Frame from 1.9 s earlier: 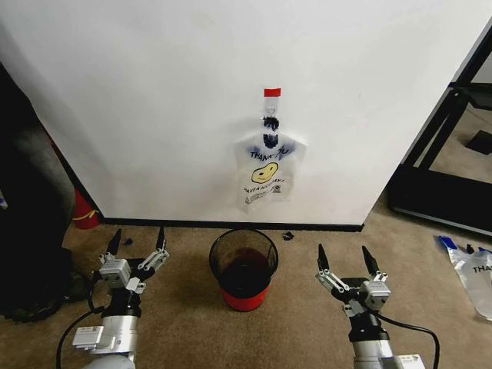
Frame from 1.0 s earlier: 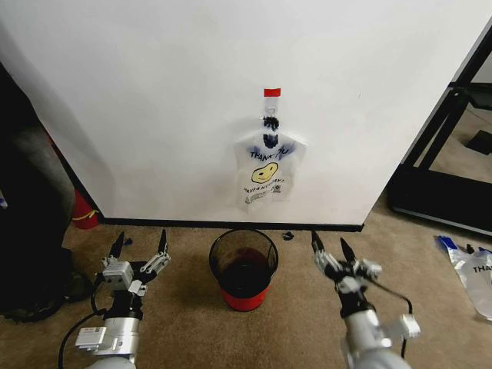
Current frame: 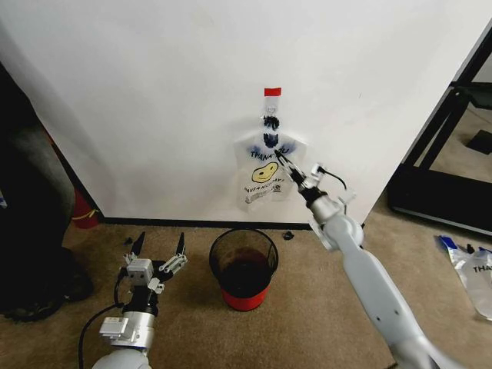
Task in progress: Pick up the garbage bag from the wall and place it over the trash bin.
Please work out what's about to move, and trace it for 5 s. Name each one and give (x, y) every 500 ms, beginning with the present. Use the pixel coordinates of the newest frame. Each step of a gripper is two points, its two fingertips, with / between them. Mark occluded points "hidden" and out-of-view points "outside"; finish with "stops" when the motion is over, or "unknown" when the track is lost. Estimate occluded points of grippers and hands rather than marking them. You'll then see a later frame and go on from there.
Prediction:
translucent printed plastic bag: (268, 166) (268, 166) (267, 165) (268, 166) (270, 167) (269, 166) (269, 166) (271, 167) (274, 168) (272, 166) (275, 178)
robot's left gripper: (145, 234)/(181, 235) (144, 233)/(180, 233) (145, 232)/(180, 233) (146, 234)/(181, 234) (148, 234)/(183, 235) (148, 234)/(183, 235) (150, 234)/(185, 235) (153, 234)/(188, 235) (156, 233)/(191, 234) (159, 232)/(194, 233) (161, 230)/(194, 232)
robot's right gripper: (285, 158)/(276, 150) (276, 147)/(268, 137) (268, 145)/(260, 134) (274, 141)/(267, 129) (275, 137)/(271, 130) (277, 134)/(277, 133) (279, 136)/(279, 136) (279, 148)/(278, 148) (280, 168)/(280, 168) (284, 190)/(284, 190) (288, 207)/(288, 207)

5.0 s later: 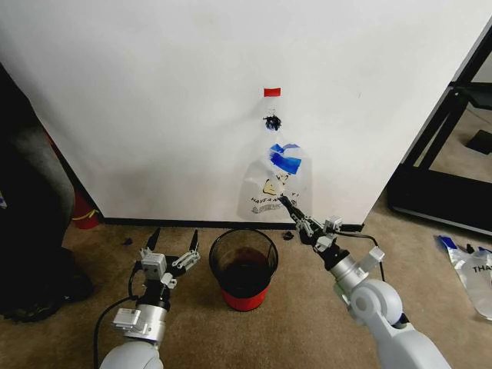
robot's left gripper: (161, 230)/(194, 232) (160, 229)/(194, 231) (162, 229)/(196, 232) (163, 229)/(197, 232) (176, 219)/(209, 224) (207, 199)/(239, 206) (251, 184)/(279, 200) (269, 171)/(295, 189) (272, 176)/(294, 194) (272, 181)/(283, 190) (276, 187)/(276, 187)
robot's right gripper: (288, 207)/(288, 207) (288, 221)/(288, 221) (291, 238)/(291, 238) (293, 251)/(292, 251) (297, 236)/(297, 237) (299, 221)/(299, 221) (302, 222)/(302, 222) (304, 224)/(304, 224) stops

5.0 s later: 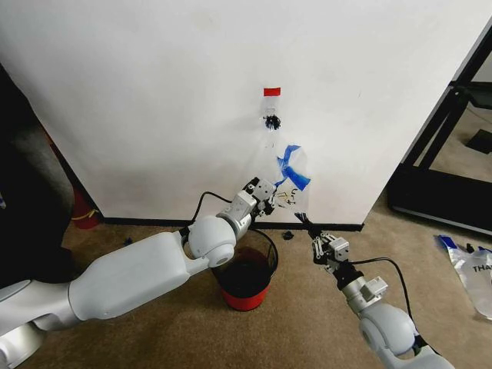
translucent printed plastic bag: (278, 175) (278, 176) (277, 177) (277, 178) (276, 178) (275, 178) (274, 181) (274, 182) (268, 194) (271, 204) (262, 200)
robot's left gripper: (276, 187)/(276, 187) (271, 182)/(271, 182) (271, 187)/(271, 187) (272, 189)/(272, 189) (270, 190)/(270, 190) (270, 191)/(270, 191) (267, 192)/(267, 192) (267, 200)/(267, 200) (259, 212)/(259, 212) (249, 207)/(249, 207) (238, 185)/(238, 185)
robot's right gripper: (307, 223)/(306, 223) (316, 217)/(309, 220) (336, 184)/(311, 199) (321, 165)/(297, 189) (306, 168)/(290, 187) (302, 177)/(297, 184) (304, 185)/(304, 185) (308, 193)/(308, 193) (305, 202)/(305, 202) (304, 195)/(304, 196) (299, 173)/(299, 173)

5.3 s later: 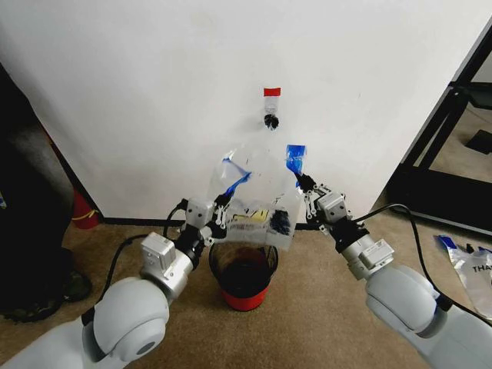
translucent printed plastic bag: (256, 198) (253, 216) (250, 234) (249, 249) (252, 260) (253, 268) (255, 272) (255, 276) stops
robot's left gripper: (230, 194)/(230, 194) (223, 207)/(223, 207) (219, 236)/(219, 236) (215, 255)/(215, 255) (213, 275)/(213, 275) (214, 290)/(214, 290) (223, 298)/(224, 298) stops
robot's right gripper: (297, 175)/(296, 175) (283, 191)/(283, 191) (279, 218)/(279, 218) (283, 244)/(283, 244) (288, 260)/(288, 260) (294, 271)/(294, 271) (298, 272)/(298, 272) (295, 277)/(295, 277) (294, 274)/(294, 274) (290, 270)/(290, 270) (292, 270)/(291, 270)

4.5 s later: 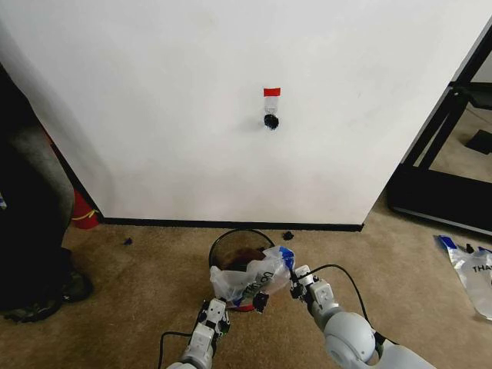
translucent printed plastic bag: (252, 278) (253, 277) (253, 276) (254, 276) (254, 276) (254, 276) (254, 276) (254, 276) (254, 275) (254, 269) (248, 255)
black mesh bin with red base: (244, 269) (244, 269) (244, 269) (244, 269) (244, 269) (244, 269) (244, 269) (244, 269) (244, 269) (242, 263) (233, 250)
robot's left gripper: (224, 298)/(225, 298) (224, 298)/(224, 298) (217, 295)/(231, 302) (203, 290)/(232, 305) (191, 236)/(221, 247) (221, 212)/(243, 222) (227, 216)/(243, 231) (220, 229)/(234, 242) (223, 241)/(229, 247) (222, 240)/(222, 240) (211, 233)/(211, 233)
robot's right gripper: (290, 270)/(290, 270) (292, 270)/(291, 270) (300, 267)/(292, 271) (315, 263)/(291, 274) (311, 240)/(283, 250) (351, 248)/(318, 253) (366, 257)/(330, 262) (364, 257)/(328, 262) (364, 261)/(328, 265) (363, 260)/(327, 264) (357, 259)/(322, 262)

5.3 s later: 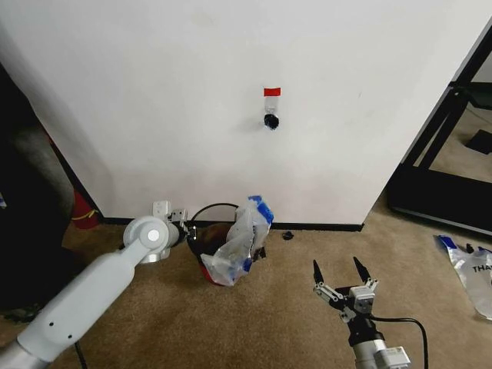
translucent printed plastic bag: (241, 243) (251, 247) (254, 255) (252, 264) stops
black mesh bin with red base: (224, 244) (231, 253) (234, 263) (232, 269) stops
robot's left gripper: (196, 232)/(196, 232) (200, 250)/(200, 250) (201, 259)/(202, 259) (204, 269)/(204, 269) (199, 272)/(206, 269) (177, 252)/(200, 248) (215, 216)/(245, 224) (242, 218)/(269, 229) (245, 232)/(265, 239) (249, 238)/(254, 240) (251, 240)/(251, 240)
robot's right gripper: (352, 258)/(317, 262) (348, 261)/(314, 265) (345, 264)/(311, 269) (341, 267)/(307, 272) (340, 267)/(306, 272) (341, 264)/(306, 269) (353, 261)/(319, 264) (352, 262)/(318, 265) (351, 261)/(317, 264) (348, 261)/(315, 264) (332, 244)/(303, 250)

